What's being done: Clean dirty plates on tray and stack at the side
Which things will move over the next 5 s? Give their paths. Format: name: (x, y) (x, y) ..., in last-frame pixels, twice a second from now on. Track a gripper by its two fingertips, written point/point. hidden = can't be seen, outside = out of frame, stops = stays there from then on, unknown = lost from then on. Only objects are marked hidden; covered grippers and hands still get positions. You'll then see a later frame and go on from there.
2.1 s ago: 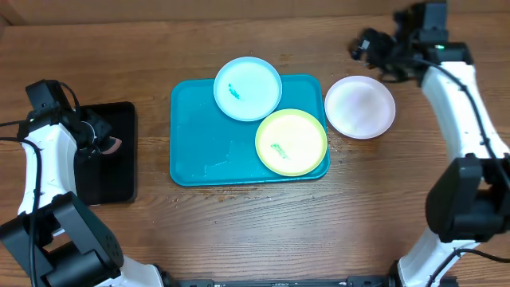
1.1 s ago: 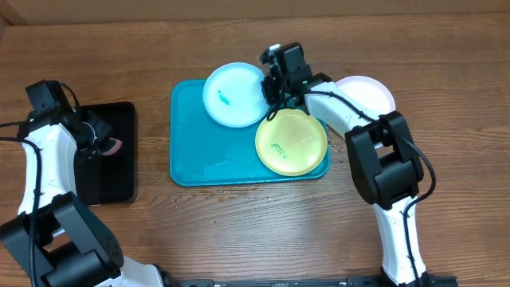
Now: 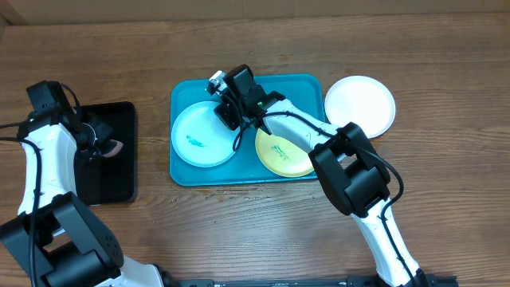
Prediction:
pink and dark green sponge: (108, 146) (106, 148) (108, 165) (111, 169) (104, 122) (194, 117) (201, 128) (182, 131) (197, 139) (159, 126) (182, 120)
robot's left gripper: (104, 142)/(104, 142) (100, 145)/(100, 145) (102, 162)/(102, 162) (105, 166)/(105, 166) (103, 123)/(103, 123) (192, 118)/(192, 118) (199, 128)/(200, 128) (184, 120)/(184, 120) (192, 138)/(192, 138) (147, 122)/(148, 122) (184, 120)/(185, 120)
robot's right gripper: (219, 114)/(228, 105) (236, 118)/(236, 118) (242, 128)/(242, 128) (240, 128)/(240, 128) (239, 126)/(239, 126) (238, 133)/(238, 133) stops

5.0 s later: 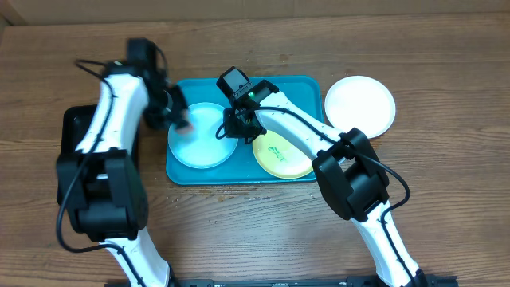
light blue plate: (203, 136) (203, 136) (199, 137) (201, 139) (200, 138) (215, 121) (225, 101) (225, 87) (285, 82) (344, 87) (371, 96)
pink and dark green sponge: (182, 120) (204, 137) (175, 140) hidden (112, 167) (109, 163) stops
robot's left gripper: (184, 120)/(185, 120) (199, 135)/(199, 135) (162, 136)/(162, 136) (106, 111)/(106, 110) (99, 161)/(101, 159) (80, 141)/(98, 122) (75, 131)/(100, 99) stops
robot's right gripper: (239, 132)/(239, 132) (239, 132)/(239, 132) (234, 134)/(234, 134) (237, 133)/(237, 133) (237, 133)/(237, 133) (245, 121)/(245, 121) (263, 71)/(263, 71) (245, 69)/(245, 68) (311, 72)/(311, 72) (416, 93)/(416, 93) (407, 97)/(410, 98)

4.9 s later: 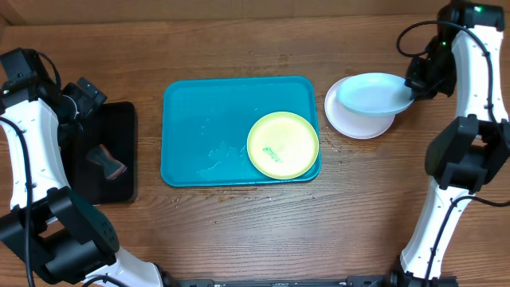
light blue plate: (375, 94) (359, 105) stops
yellow plate: (283, 145) (283, 145) (283, 145) (283, 145) (264, 136) (246, 128) (235, 124) (234, 124) stops
pink and dark green sponge: (106, 161) (106, 161) (106, 161) (106, 161) (106, 161) (107, 162) (109, 163) (111, 161) (109, 140) (108, 128) (117, 113)
robot's left gripper: (74, 132)/(100, 100) (74, 132)/(100, 100) (75, 133)/(100, 101) (74, 132)/(100, 101) (76, 135)/(102, 103) (83, 148)/(109, 118) (100, 164)/(121, 141) (112, 157)/(113, 156) (107, 131)/(107, 131) (109, 125)/(110, 125) (112, 106)/(112, 106)
robot's right gripper: (412, 98)/(412, 98) (387, 93)/(399, 98) (302, 112)/(318, 104) (300, 130)/(310, 122) (293, 123)/(293, 123) (273, 121)/(273, 121) (268, 123)/(268, 123) (268, 122)/(268, 122) stops

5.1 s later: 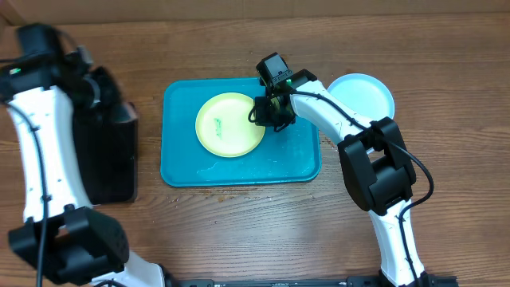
pink and dark green sponge: (120, 108) (210, 125) (237, 125) (234, 123) (230, 121) (215, 121) (212, 121) (216, 120) (226, 115) (213, 120) (190, 118)
robot's left gripper: (129, 102)/(129, 102) (211, 120)/(211, 120) (242, 119)/(242, 119) (201, 122)/(201, 122) (232, 113)/(232, 113) (205, 117)/(214, 115) (210, 115)/(216, 113) (213, 119)/(215, 118) (231, 107)/(231, 107) (210, 118)/(210, 118) (189, 119)/(189, 119)

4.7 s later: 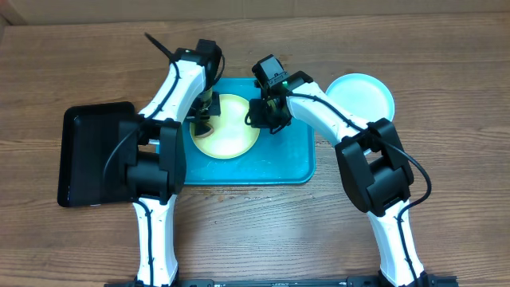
yellow plate: (225, 126) (223, 128) (223, 128) (223, 128) (224, 111) (225, 93) (244, 81) (276, 88) (321, 92) (361, 98) (360, 104)
pink and dark green sponge: (202, 124) (182, 114) (110, 126) (102, 163) (99, 161) (97, 159) stops
robot's left gripper: (195, 120)/(196, 120) (169, 104)/(170, 104) (103, 123)/(103, 122) (93, 157)/(97, 153) (84, 144)/(95, 130) (81, 141)/(104, 109) stops
robot's right gripper: (259, 124)/(259, 124) (258, 125)/(258, 125) (259, 125)/(259, 125) (259, 125)/(259, 125) (263, 129)/(263, 129) (261, 90)/(261, 90) (254, 67)/(254, 67) (262, 84)/(262, 84) (363, 88)/(363, 88) (408, 102)/(408, 102) (382, 107)/(400, 114)

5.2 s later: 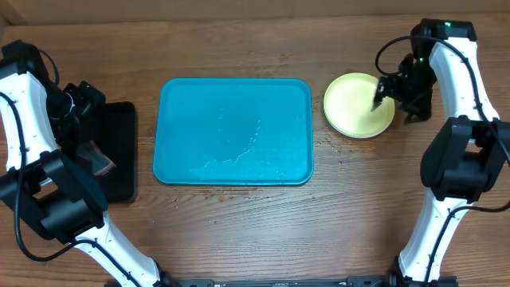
robot's right gripper: (372, 111)/(404, 122) (349, 125)/(394, 129) (325, 184)/(368, 178) (320, 174)/(362, 168) (317, 166)/(354, 154) (345, 186)/(381, 172) (353, 172)/(391, 156) (361, 163)/(401, 152) (361, 164)/(400, 158) stops

